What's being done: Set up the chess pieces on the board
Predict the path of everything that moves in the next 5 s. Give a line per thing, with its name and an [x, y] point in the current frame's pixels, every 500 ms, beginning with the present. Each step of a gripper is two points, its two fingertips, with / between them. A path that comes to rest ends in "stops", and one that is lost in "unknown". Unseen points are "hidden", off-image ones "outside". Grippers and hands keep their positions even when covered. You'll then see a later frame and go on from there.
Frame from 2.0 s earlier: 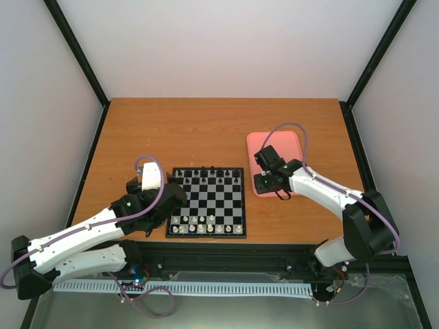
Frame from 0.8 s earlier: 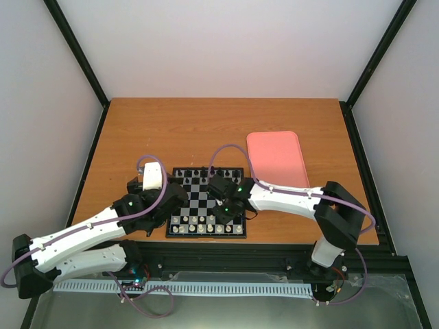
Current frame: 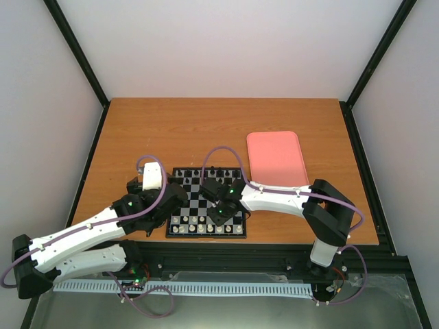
robot's right gripper: [217, 217]/[220, 215] [216, 218]/[220, 215] [217, 219]/[221, 216] [215, 221]/[222, 215] [214, 217]/[223, 209] [237, 188]/[254, 181] [255, 185]/[270, 181] [255, 188]/[268, 185] [257, 188]/[264, 186] [257, 189]/[262, 188] [258, 185]/[263, 184]

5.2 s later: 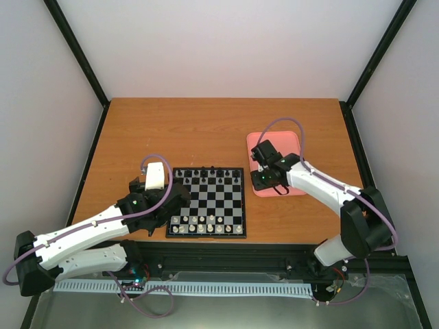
white pawn: [260, 169] [235, 191] [225, 205] hidden hidden hidden hidden [228, 219] stops
robot's right gripper: [257, 182]/[262, 181] [236, 203]/[240, 200] [228, 218]/[232, 215] [227, 220]/[230, 217] [227, 221]/[231, 218] [226, 221]/[232, 217] [225, 222]/[233, 216] [225, 215]/[237, 206] [247, 187]/[266, 180] [253, 186]/[268, 182] [253, 185]/[265, 182]

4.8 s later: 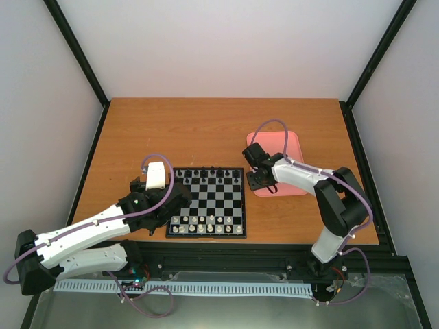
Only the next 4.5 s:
white pawn: hidden hidden hidden [258, 164] hidden hidden hidden hidden hidden [237, 220]
robot's right gripper: [253, 184]/[265, 180] [254, 184]/[264, 181] [256, 183]/[262, 181] [256, 177]/[261, 176] [239, 202]/[243, 199] [236, 217]/[240, 215] [234, 218]/[238, 215] [233, 219]/[239, 216] [231, 218]/[242, 211] [230, 198]/[258, 185]

